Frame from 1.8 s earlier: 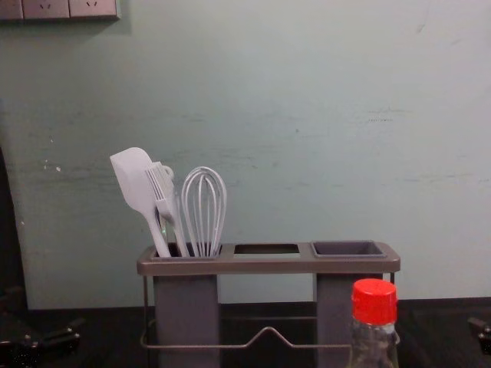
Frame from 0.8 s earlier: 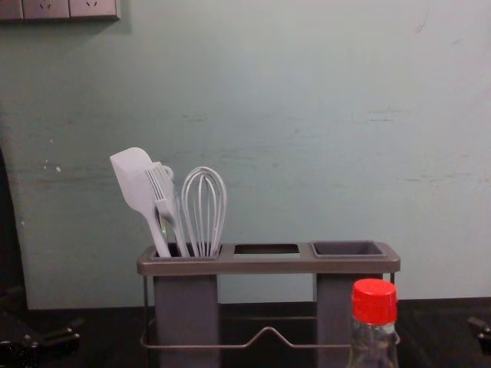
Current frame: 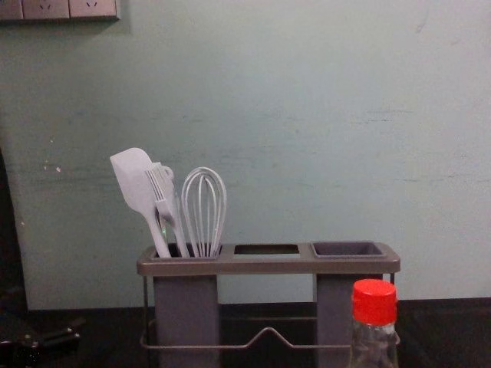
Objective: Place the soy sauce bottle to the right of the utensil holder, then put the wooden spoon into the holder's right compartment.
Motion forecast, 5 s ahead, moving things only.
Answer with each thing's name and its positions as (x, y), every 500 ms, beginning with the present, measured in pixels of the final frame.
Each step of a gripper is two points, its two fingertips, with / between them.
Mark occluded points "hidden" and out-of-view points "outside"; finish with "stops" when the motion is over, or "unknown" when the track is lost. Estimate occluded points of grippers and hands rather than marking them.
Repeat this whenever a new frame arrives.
soy sauce bottle with red cap: (374, 331) (374, 331) (374, 331) (374, 331) (374, 331) (374, 331) (378, 330) (415, 326) (460, 321) (482, 316) (468, 311)
robot's right gripper: outside outside (446, 342)/(480, 295) (370, 335)/(410, 291) (337, 318)/(379, 280) (335, 317)/(377, 280) (342, 308)/(369, 285) (349, 304)/(366, 289) (404, 263)/(421, 249) outside (469, 242)/(486, 230)

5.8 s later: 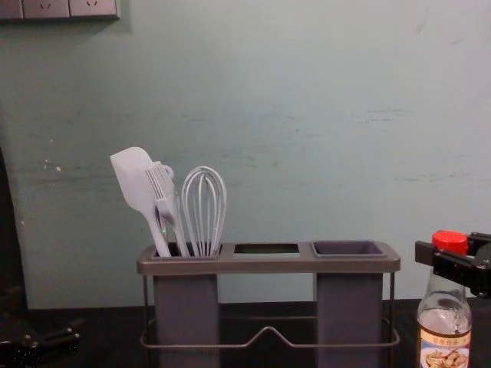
robot's right gripper: (420, 251)/(437, 242) (422, 255)/(440, 245) (419, 257)/(442, 244) (410, 263)/(454, 239) (413, 260)/(458, 234) (446, 209)/outside (410, 205)/(452, 167) (299, 350)/(340, 289) outside/(302, 353) outside outside

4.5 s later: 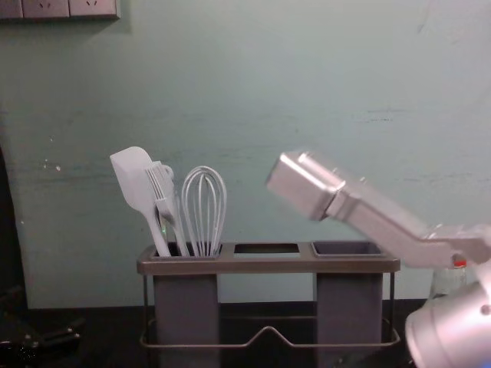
wooden spoon: hidden hidden hidden hidden hidden hidden hidden hidden hidden (289, 298) (302, 227)
robot's right gripper: outside outside outside outside outside outside outside outside outside/(261, 362) (231, 248)/(280, 218) (251, 143)/(303, 124)

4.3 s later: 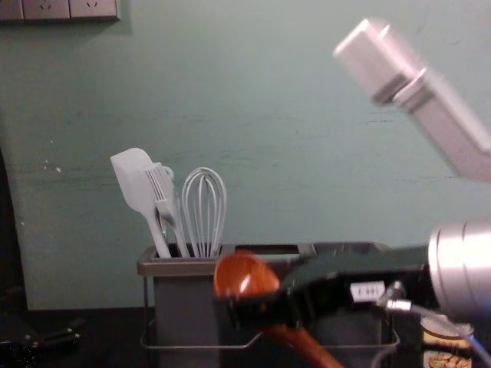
wooden spoon: (284, 327) (297, 256) (310, 185) (314, 155) (312, 153) (310, 151) (321, 161) (327, 177) (328, 193) (330, 205) (331, 219)
robot's right gripper: (221, 310)/(268, 275) (246, 174)/(297, 151) (256, 113)/(305, 96) (256, 85)/(302, 70) (258, 84)/(301, 69) (259, 95)/(301, 79) (273, 108)/(314, 93) (284, 125)/(322, 111) (288, 141)/(326, 127) (291, 152)/(328, 138) (295, 168)/(332, 152)

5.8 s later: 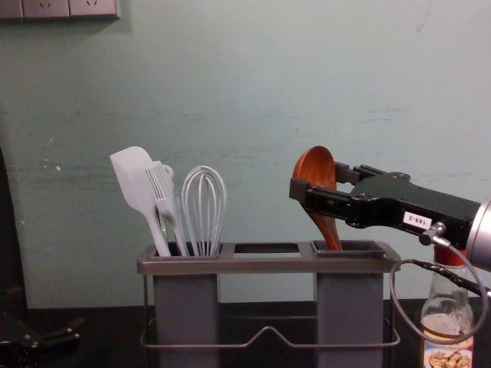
wooden spoon: (331, 238) (331, 241) (331, 243) (328, 254) stops
robot's right gripper: (294, 189)/(331, 172) (294, 195)/(330, 178) (295, 196)/(331, 179) (292, 197)/(335, 177) (292, 197)/(335, 177) (293, 174)/(338, 154) (306, 135)/(360, 115) (350, 143)/(417, 123) (426, 221)/outside (458, 308)/outside (446, 357)/outside

